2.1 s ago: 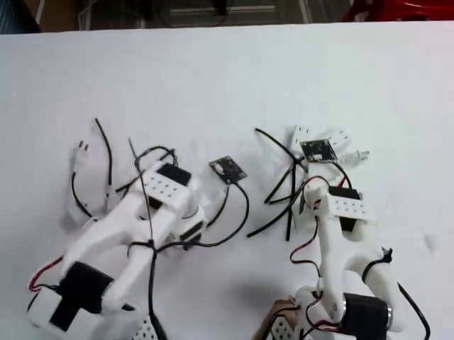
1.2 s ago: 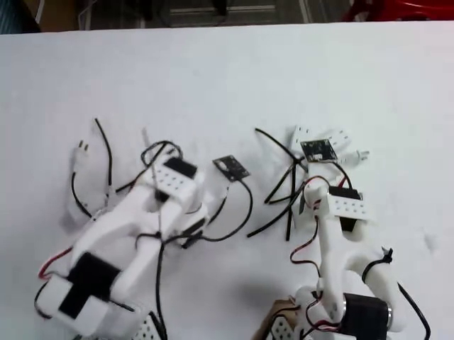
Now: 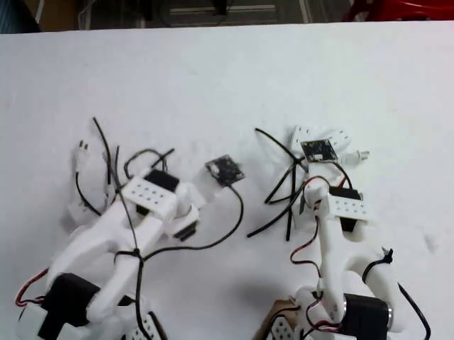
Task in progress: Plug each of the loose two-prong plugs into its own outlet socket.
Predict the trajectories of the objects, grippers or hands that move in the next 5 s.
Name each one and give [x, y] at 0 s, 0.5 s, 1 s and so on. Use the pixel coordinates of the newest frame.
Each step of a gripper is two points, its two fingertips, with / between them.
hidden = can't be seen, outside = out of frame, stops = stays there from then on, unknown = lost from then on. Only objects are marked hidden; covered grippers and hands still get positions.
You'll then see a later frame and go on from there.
joined white plug and socket with black cords: [153, 210] [168, 126] [171, 95] [161, 103] [158, 101] stops
left gripper: [151, 203]/[165, 218] [162, 123]/[174, 138] [165, 92]/[177, 108] [154, 98]/[168, 115] [110, 77]/[130, 93] [48, 80]/[79, 83] [55, 125]/[84, 127] [62, 170]/[89, 171] [67, 205]/[93, 205] [67, 200]/[91, 199] [66, 196]/[89, 192]

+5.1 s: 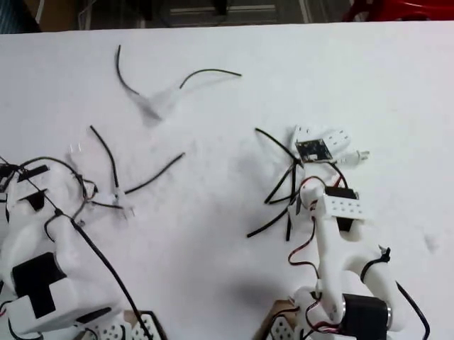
white two-prong plug with black cord: [77, 175] [77, 174] [77, 174] [77, 174] [77, 174] [77, 173] [79, 169] [81, 165] [75, 165] [65, 150] [83, 144]
white two-prong plug with black cord: [117, 188] [121, 195] [121, 195] [121, 195] [120, 196] [116, 197] [105, 203] [92, 207] hidden hidden hidden
white outlet socket with black cord: [90, 200] [88, 196] [88, 196] [88, 196] [88, 196] [86, 198] [81, 201] [71, 206] [46, 195] [25, 174] [33, 178]
left gripper: [66, 195]/[89, 191] [72, 196]/[97, 191] [69, 190]/[94, 188] [69, 197]/[95, 192] [81, 206]/[108, 198] [80, 209]/[110, 196] [71, 209]/[98, 204] [66, 207]/[86, 206] [44, 193]/[57, 191] [20, 169]/[33, 168] [30, 161]/[41, 166]

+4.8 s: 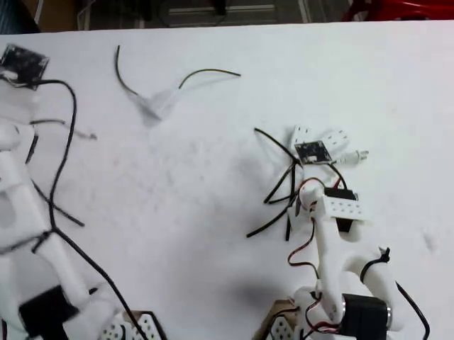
white two-prong plug with black cord: [62, 129] [115, 166] [131, 205] [148, 244] [157, 268] stops
white two-prong plug with black cord: hidden hidden hidden hidden [113, 238] [125, 246] stops
white outlet socket with black cord: [21, 164] [50, 198] [63, 201] [77, 204] [109, 206] [125, 206] [131, 204] [128, 202] [122, 201] [116, 200] [100, 178]
left gripper: [14, 152]/[27, 154] [53, 175]/[62, 183] [65, 185]/[74, 194] [78, 196]/[86, 205] [97, 206]/[107, 217] [109, 203]/[120, 215] [119, 201]/[130, 214] [117, 199]/[129, 213] [113, 197]/[126, 212] [108, 194]/[123, 210] [94, 170]/[109, 183]

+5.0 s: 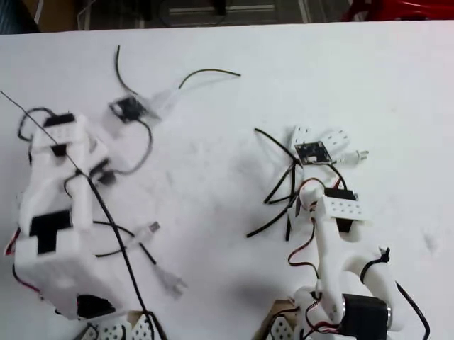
white outlet socket with black cord: [100, 178] [84, 159] [90, 163] [110, 177] [130, 191] [145, 192] [145, 195] [154, 187] [165, 181] [178, 175] [190, 168]
left gripper: [94, 170]/[109, 183] [72, 140]/[87, 152] [57, 144]/[71, 156] [81, 151]/[95, 168] [105, 157]/[119, 179] [130, 186]/[143, 203] [137, 190]/[154, 211] [146, 179]/[160, 199] [158, 170]/[172, 190] [170, 161]/[184, 181] [183, 153]/[197, 172]

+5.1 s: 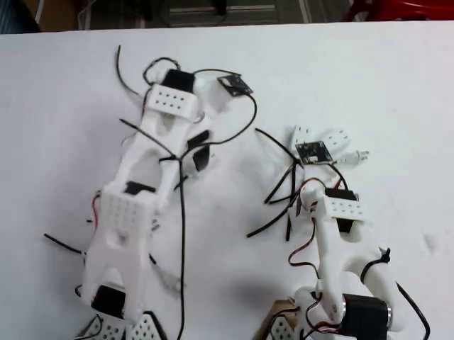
white two-prong plug with black cord: [126, 244] [126, 244] [126, 244] [124, 243] [121, 241] [118, 238] [115, 236] [113, 208] [115, 166] [118, 138] [106, 132]
left gripper: [185, 151]/[199, 171] [136, 186]/[149, 219] [123, 215]/[134, 251] [129, 222]/[143, 250] [134, 223]/[148, 243] [132, 222]/[144, 238] [131, 221]/[141, 233] [125, 197]/[134, 206] [118, 159]/[129, 165] [118, 130]/[137, 131] [100, 127]/[124, 121]
right gripper: [306, 198]/[316, 198] [306, 198]/[316, 198] [306, 198]/[316, 198] [306, 198]/[316, 198] [306, 198]/[316, 198] [306, 198]/[316, 198] [306, 198]/[316, 198] [306, 198]/[316, 198] [306, 198]/[316, 198] [296, 192]/[306, 191] [249, 159]/[259, 152]

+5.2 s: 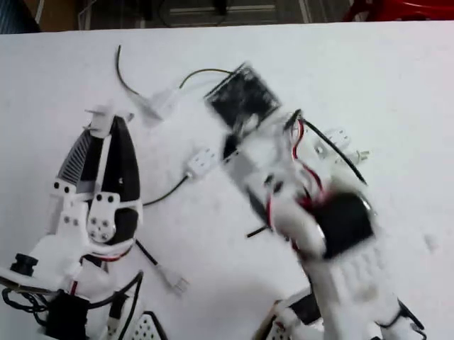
white two-prong plug with black cord: [100, 130] [147, 143] [149, 143] [158, 141] [163, 136] [162, 118] [158, 122] [168, 125] [184, 123] [197, 131] [204, 135]
left gripper: [92, 125]/[118, 117] [144, 132]/[171, 127] [147, 130]/[171, 128] [157, 124]/[172, 128] [163, 118]/[177, 122] [164, 103]/[178, 106] [165, 112]/[179, 116] [173, 118]/[186, 123] [186, 120]/[199, 128] [199, 128]/[212, 136] [206, 132]/[219, 140]
right gripper: [227, 144]/[237, 135] [141, 170]/[148, 157] [125, 150]/[132, 137] [196, 61]/[205, 50] [237, 58]/[247, 48] [308, 101]/[318, 96] [322, 159]/[332, 156] [315, 202]/[325, 201] [316, 205]/[326, 205] stops

